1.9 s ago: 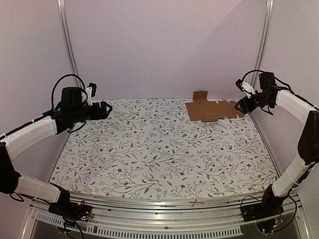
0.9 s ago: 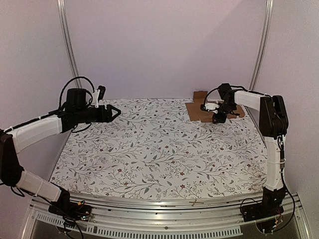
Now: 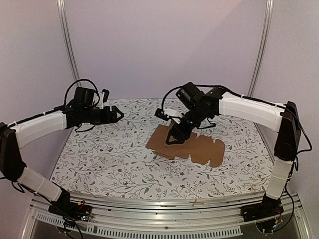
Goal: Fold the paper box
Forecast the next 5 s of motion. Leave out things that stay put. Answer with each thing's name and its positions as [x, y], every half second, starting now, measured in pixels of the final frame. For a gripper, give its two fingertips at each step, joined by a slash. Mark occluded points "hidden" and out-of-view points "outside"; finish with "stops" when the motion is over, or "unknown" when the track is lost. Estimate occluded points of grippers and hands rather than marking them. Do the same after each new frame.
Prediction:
brown cardboard box blank: [185, 144] [185, 144] [185, 144] [189, 155] [192, 165] [192, 165] [192, 169] [186, 169] [182, 166] [179, 165] [176, 163]
robot's left gripper: [111, 118]/[124, 116] [131, 150]/[151, 147] [136, 159]/[154, 158] [132, 159]/[151, 157] [141, 158]/[159, 155] [150, 160]/[163, 158] [160, 155]/[162, 155] [161, 143]/[162, 144] [159, 139]/[159, 139] [155, 135]/[156, 136] [149, 116]/[164, 125]
robot's right gripper: [168, 142]/[173, 134] [190, 120]/[195, 112] [181, 123]/[185, 117] [192, 126]/[192, 125] [209, 129]/[215, 126] [213, 137]/[218, 133] [217, 138]/[223, 133] [215, 127]/[219, 117] [204, 132]/[205, 125] [201, 132]/[201, 131] [200, 132]/[200, 132]

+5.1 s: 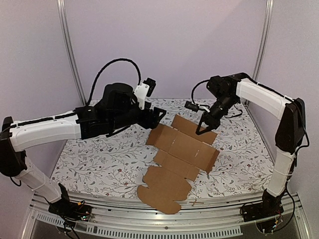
brown cardboard box blank: [175, 163] [175, 165] [174, 163] [174, 162] [174, 162] [173, 162] [174, 162] [175, 163] [175, 164] [175, 164] [171, 156]
robot's left gripper: [150, 106]/[165, 113] [163, 109]/[172, 109] [173, 113]/[179, 114] [176, 121]/[183, 124] [181, 125]/[187, 130] [180, 126]/[187, 131] [180, 127]/[185, 130] [183, 127]/[188, 130] [188, 126]/[193, 131] [187, 127]/[192, 133] [165, 107]/[170, 111]
robot's right gripper: [198, 133]/[198, 133] [195, 138]/[196, 138] [197, 139]/[197, 139] [198, 139]/[198, 139] [198, 139]/[198, 139] [197, 139]/[197, 139] [199, 139]/[199, 139] [199, 139]/[199, 139] [198, 138]/[198, 138] [199, 139]/[199, 139] [197, 128]/[197, 128]

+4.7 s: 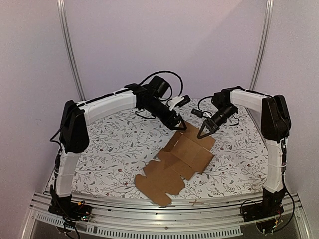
brown cardboard box blank: [175, 164] [169, 151] [170, 153] [171, 157] [172, 160] [174, 161] [174, 161] [169, 161] stops
robot's left gripper: [179, 123]/[185, 129] [166, 107]/[170, 110] [168, 109]/[173, 112] [178, 118]/[183, 123] [180, 121]/[184, 126] [183, 125]/[185, 129] [184, 124]/[186, 127] [188, 123]/[191, 128] [175, 114]/[181, 122] [147, 104]/[156, 110] [148, 113]/[158, 118]
robot's right gripper: [199, 137]/[199, 137] [197, 126]/[197, 126] [198, 129]/[198, 129] [198, 130]/[198, 130] [196, 132]/[196, 131] [197, 133]/[197, 133] [196, 132]/[196, 132] [192, 132]/[192, 132] stops

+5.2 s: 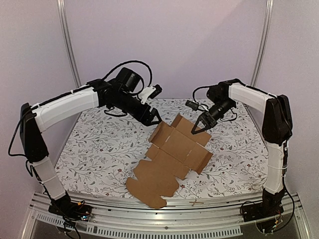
robot's left gripper: [150, 115]/[161, 122] [144, 113]/[160, 121] [150, 124]/[161, 130] [155, 122]/[159, 124] [160, 123]/[160, 123] [153, 122]/[162, 127] [158, 123]/[160, 123] [163, 124]/[163, 124] [158, 118]/[164, 122] [135, 85]/[146, 87] [163, 109]/[169, 113]
robot's right gripper: [193, 133]/[193, 133] [194, 134]/[194, 134] [194, 135]/[194, 135] [194, 135]/[194, 135] [195, 134]/[195, 134] [194, 135]/[194, 135] [194, 136]/[194, 136] [194, 134]/[194, 134] [193, 133]/[193, 133] [196, 133]/[196, 133] [186, 127]/[186, 126]

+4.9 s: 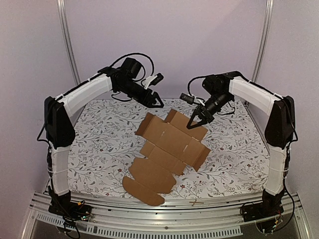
brown cardboard box blank: [165, 156] [164, 157] [163, 157] [163, 158] [165, 159] [164, 160] [162, 163] [167, 162] [175, 158] [170, 145] [162, 142]
robot's left gripper: [156, 103]/[163, 107] [168, 120]/[171, 124] [167, 116]/[172, 121] [163, 104]/[176, 110] [165, 122]/[178, 128] [170, 125]/[178, 128] [173, 129]/[174, 130] [168, 121]/[168, 122] [170, 123]/[172, 124] [156, 91]/[170, 96] [165, 102]/[175, 110]
robot's right gripper: [189, 127]/[189, 127] [186, 129]/[186, 128] [184, 131]/[184, 131] [183, 133]/[183, 133] [189, 138]/[189, 138] [189, 138]/[189, 138] [189, 137]/[190, 138] [193, 136]/[194, 137] [195, 133]/[195, 133] [196, 121]/[196, 121] [188, 115]/[188, 115]

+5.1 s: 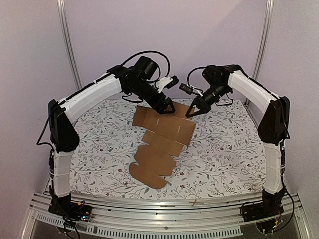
brown cardboard box blank: [161, 141] [159, 144] [159, 146] [160, 151] [161, 159] [163, 162] [160, 159] [160, 162] [174, 157] stops
robot's left gripper: [166, 104]/[175, 112] [162, 98]/[170, 108] [151, 105]/[160, 112] [154, 109]/[157, 110] [161, 119]/[161, 119] [163, 121]/[163, 121] [164, 120]/[164, 120] [160, 124]/[161, 124] [159, 120]/[160, 120] stops
robot's right gripper: [187, 116]/[187, 116] [185, 117]/[185, 117] [185, 119]/[185, 119] [186, 123]/[186, 123] [195, 116]/[195, 116] [198, 136]/[199, 136] [194, 133]/[195, 133] [193, 130]/[194, 131] [193, 126]/[196, 126] [191, 117]/[196, 115] [190, 119]/[191, 119]

